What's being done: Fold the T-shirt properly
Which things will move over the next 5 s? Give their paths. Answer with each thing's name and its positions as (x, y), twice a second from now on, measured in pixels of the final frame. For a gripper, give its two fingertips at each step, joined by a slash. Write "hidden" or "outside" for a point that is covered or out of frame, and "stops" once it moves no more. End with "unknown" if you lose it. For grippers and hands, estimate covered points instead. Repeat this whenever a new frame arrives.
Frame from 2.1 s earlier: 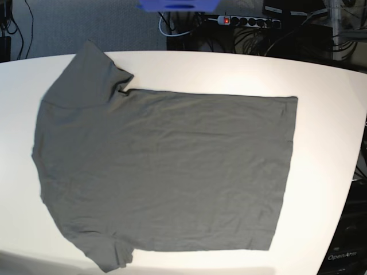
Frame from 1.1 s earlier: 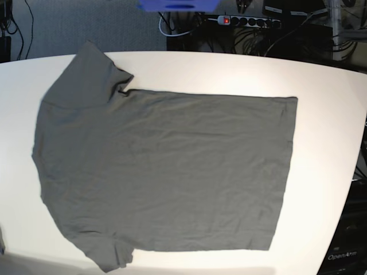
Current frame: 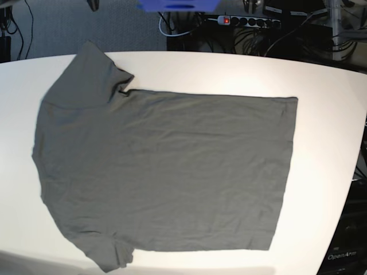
left gripper: (93, 11)/(97, 10) (85, 30)/(96, 26) (91, 45)/(103, 41) (98, 61)/(110, 56) (108, 66)/(119, 63) stops
right gripper: (247, 13)/(253, 13) (243, 15)/(254, 15) (259, 38)/(270, 38) (276, 61)/(286, 61) (287, 78)/(296, 77) (299, 87)/(307, 83) (298, 93)/(308, 87) (290, 98)/(304, 91) (297, 98)/(311, 89) (295, 105)/(309, 96) (292, 113)/(305, 103)

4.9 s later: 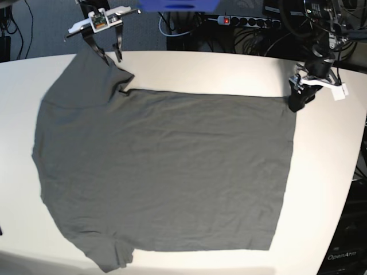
left gripper: (109, 65)/(120, 62) (109, 66)/(120, 62) (109, 66)/(121, 62) (117, 60)/(128, 56) (114, 60)/(126, 55) (112, 65)/(126, 59) (109, 72)/(126, 66) (109, 79)/(126, 72) (107, 84)/(125, 78) (103, 83)/(120, 77) (101, 77)/(117, 71)
right gripper: (293, 111)/(307, 101) (286, 119)/(298, 109) (286, 110)/(290, 107) stops

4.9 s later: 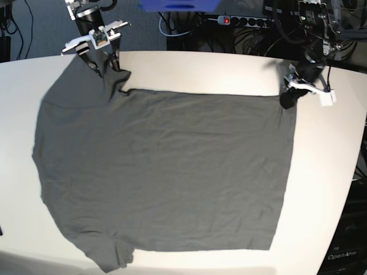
grey T-shirt: (157, 165) (157, 165) (157, 165) (157, 161) (170, 149) (170, 150) (170, 155) (169, 162) (168, 168) (166, 173) (165, 174)
left gripper: (101, 77)/(118, 71) (103, 77)/(114, 73) (105, 77)/(110, 75) (95, 68)/(99, 66) (95, 70)/(98, 69) (86, 77)/(89, 76) (82, 92)/(85, 91) (85, 111)/(89, 110) (87, 127)/(90, 125) (84, 135)/(87, 134) (83, 142)/(87, 140)
right gripper: (286, 109)/(290, 107) (286, 109)/(290, 107) (286, 109)/(290, 107) (287, 105)/(291, 103) (304, 88)/(309, 87) (307, 91)/(311, 89) (309, 103)/(313, 101) (311, 113)/(315, 112) (314, 129)/(318, 127) (313, 139)/(317, 137) (310, 146)/(314, 144)

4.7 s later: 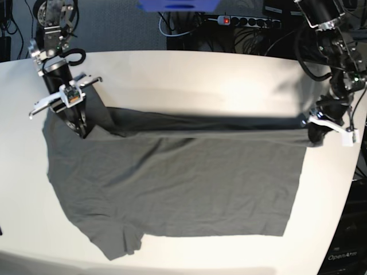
left gripper: (82, 138)/(85, 137) (84, 144)/(88, 143) (87, 150)/(90, 148) (88, 153)/(91, 151) (89, 156)/(93, 154) (91, 161)/(94, 159) stops
right gripper: (313, 143)/(317, 141) (308, 148)/(312, 146) (304, 153)/(308, 152) (304, 157)/(308, 156) (305, 161)/(309, 160) (306, 167)/(310, 165) (303, 168)/(307, 167) (301, 170)/(305, 169) (304, 170)/(308, 168) (300, 167)/(304, 166) (298, 166)/(302, 165)

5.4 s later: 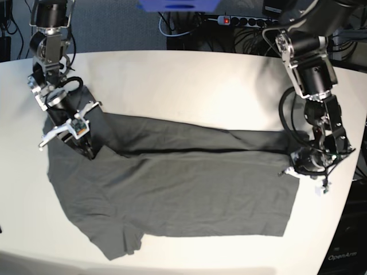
left gripper: (91, 160)/(94, 158) (91, 157)/(95, 155) (92, 156)/(95, 154) (91, 159)/(95, 156) (83, 159)/(93, 152) (73, 152)/(89, 141) (71, 137)/(87, 126) (85, 125)/(102, 112) (86, 120)/(104, 106) (85, 115)/(93, 109) (80, 123)/(84, 120)
right gripper: (298, 166)/(302, 164) (300, 167)/(304, 166) (300, 176)/(305, 162) (300, 180)/(305, 160) (300, 178)/(305, 159) (300, 176)/(304, 156) stops

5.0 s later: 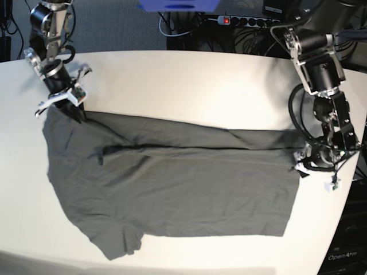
left gripper: (80, 123)/(84, 120) (81, 143)/(84, 140) (76, 144)/(79, 141) (83, 151)/(86, 147) (87, 150)/(90, 146) (85, 139)/(88, 135) (83, 128)/(86, 124) (73, 134)/(76, 131) (69, 145)/(72, 141) (73, 150)/(76, 147) (70, 144)/(73, 140)

